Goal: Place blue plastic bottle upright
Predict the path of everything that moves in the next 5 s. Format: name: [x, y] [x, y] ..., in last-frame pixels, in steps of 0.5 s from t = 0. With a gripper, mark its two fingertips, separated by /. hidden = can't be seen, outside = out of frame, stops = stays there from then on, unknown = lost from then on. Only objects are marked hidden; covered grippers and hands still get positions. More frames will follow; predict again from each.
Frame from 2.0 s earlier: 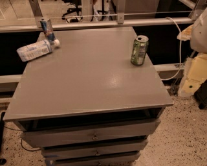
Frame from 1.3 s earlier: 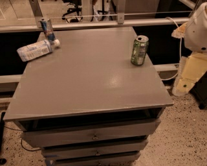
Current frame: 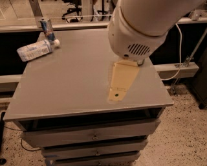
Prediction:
robot gripper with yellow fingers: [114, 101]/[112, 37] [84, 97]/[84, 38] [55, 93]/[56, 39] [48, 87]/[48, 36] [41, 81]/[41, 34] [38, 75]/[37, 31] [42, 67]/[43, 27] [42, 66]/[46, 30] [38, 65]/[43, 30] [36, 62]/[43, 31] [35, 61]/[43, 33]

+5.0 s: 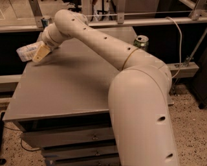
clear plastic bottle with blue and white label: [38, 50] [37, 50] [35, 50] [39, 48] [43, 47] [55, 44] [56, 41] [70, 25] [89, 15] [87, 14] [86, 13]
robot gripper with yellow fingers: [35, 61]/[43, 33] [37, 60]/[43, 38] [41, 57]/[45, 43] [46, 54]/[48, 41] [51, 51]/[52, 38] [64, 47]/[64, 33] [65, 44]/[65, 30] [80, 28]/[78, 14] [102, 14]/[97, 2] [100, 13]/[96, 2] [99, 13]/[94, 1]

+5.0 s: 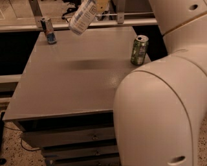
clear plastic bottle with blue and white label: [86, 13] [92, 19] [101, 24] [103, 26] [103, 26] [102, 27] [102, 29] [101, 31] [97, 34] [95, 37] [93, 38]
robot gripper with yellow fingers: [99, 13]/[94, 1] [105, 19]/[95, 9] [112, 22]/[98, 14] [114, 23]/[97, 15] [114, 24]/[96, 16] [112, 24]/[94, 17] [111, 24]/[92, 19] [110, 25]/[91, 22] [107, 26]/[88, 26] [104, 28]/[86, 29] [101, 29]/[84, 32]

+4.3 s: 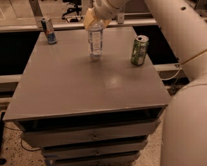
clear plastic bottle with blue and white label: [95, 36] [94, 38] [92, 40] [90, 41] [89, 42] [89, 43] stops
robot gripper with yellow fingers: [105, 28]/[87, 29] [102, 29]/[85, 31] [99, 30]/[83, 34] [98, 31]/[81, 35] [98, 31]/[81, 36] [98, 31]/[81, 36] [102, 30]/[79, 34] [107, 29]/[78, 31] [115, 24]/[86, 25] [121, 19]/[96, 12] [122, 16]/[98, 7]

